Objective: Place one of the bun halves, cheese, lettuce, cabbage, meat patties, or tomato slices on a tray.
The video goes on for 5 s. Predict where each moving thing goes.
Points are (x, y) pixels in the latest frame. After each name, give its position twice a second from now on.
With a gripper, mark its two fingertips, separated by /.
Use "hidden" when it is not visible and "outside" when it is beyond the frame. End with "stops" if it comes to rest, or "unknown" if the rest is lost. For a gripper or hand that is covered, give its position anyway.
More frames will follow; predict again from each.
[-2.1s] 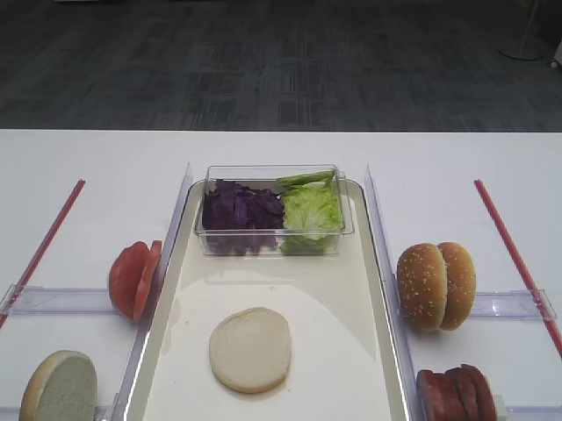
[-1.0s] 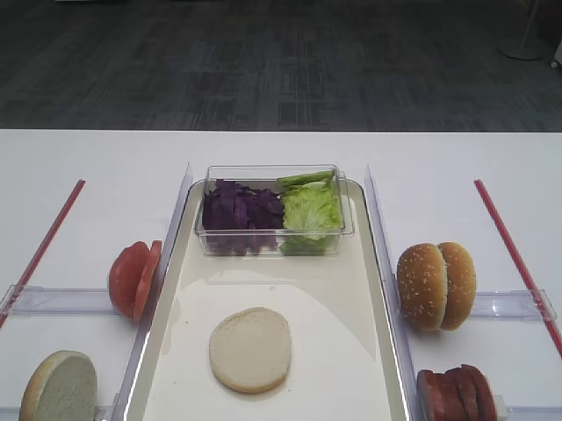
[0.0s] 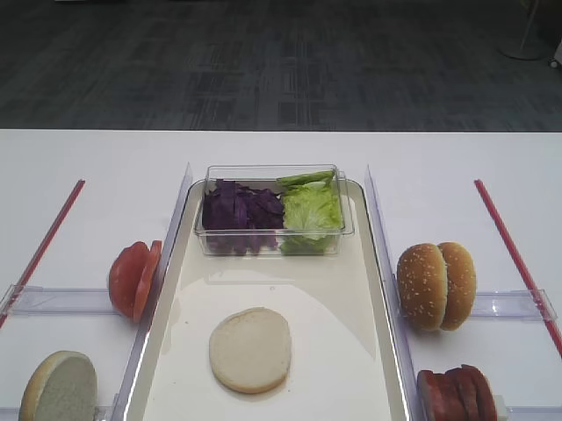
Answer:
robot's right gripper: outside outside outside outside (548, 133)/outside (492, 104)/(540, 100) (466, 71)/(511, 71) (397, 96)/(437, 92) (325, 125)/(361, 118) (301, 143)/(335, 140) (294, 177)/(326, 176)

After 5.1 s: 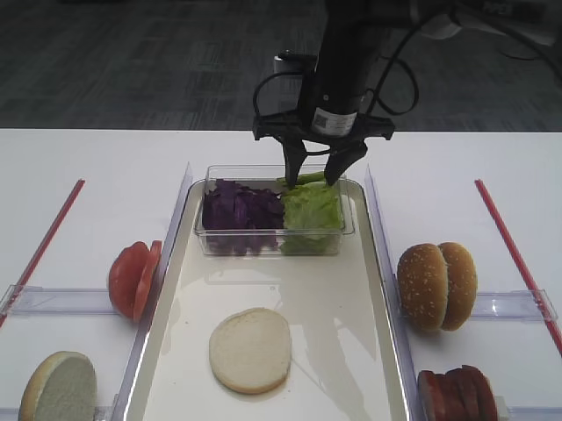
green lettuce leaf: (311, 209) (311, 209) (311, 209) (311, 209) (311, 209) (311, 208) (311, 207) (311, 195) (310, 177) (307, 169) (304, 170)
robot's right gripper: (293, 183)/(325, 182) (292, 204)/(323, 203) (294, 218)/(325, 217) (298, 222)/(325, 220) (306, 221)/(323, 219) (307, 222)/(322, 221) (314, 222)/(317, 221) (315, 195)/(318, 195) (314, 174)/(317, 173) (289, 177)/(293, 176) (286, 153)/(289, 153)

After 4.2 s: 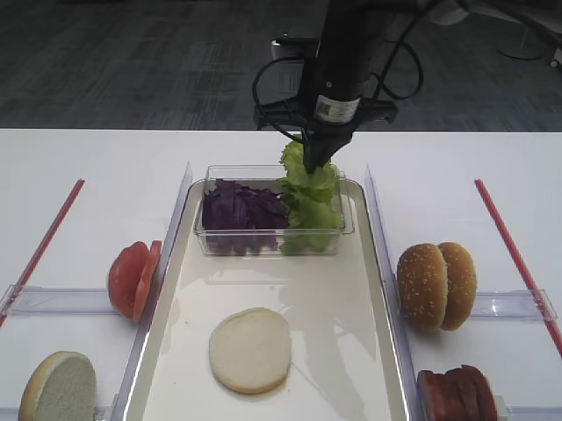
green lettuce leaf: (309, 168) (306, 170) (303, 171) (300, 183) (273, 256) (264, 292) (256, 317) (249, 340) (249, 354) (249, 360) (249, 359)
robot's right gripper: (309, 169)/(312, 169) (286, 171)/(289, 171) (286, 159)/(290, 158) (301, 185)/(305, 184) (271, 255)/(275, 253) (264, 290)/(267, 288) (246, 306)/(250, 304) (242, 335)/(245, 333) (242, 342)/(246, 340) (244, 351)/(249, 348) (224, 367)/(271, 338)

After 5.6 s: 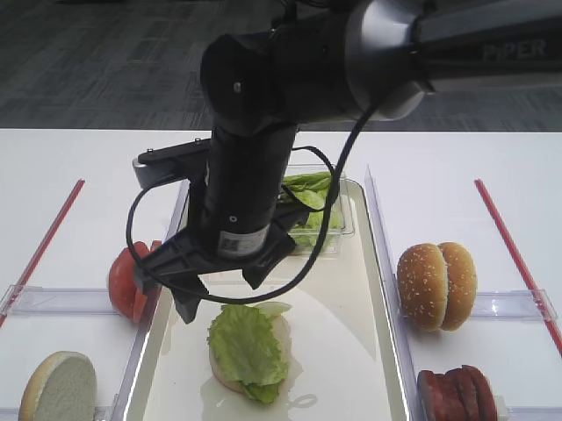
robot's right gripper: (188, 316)/(240, 289) (195, 293)/(248, 269) (217, 252)/(268, 235) (239, 243)/(287, 228) (255, 223)/(302, 216) (321, 186)/(364, 186) (412, 144)/(458, 143) (516, 149)/outside (559, 90)/outside outside outside

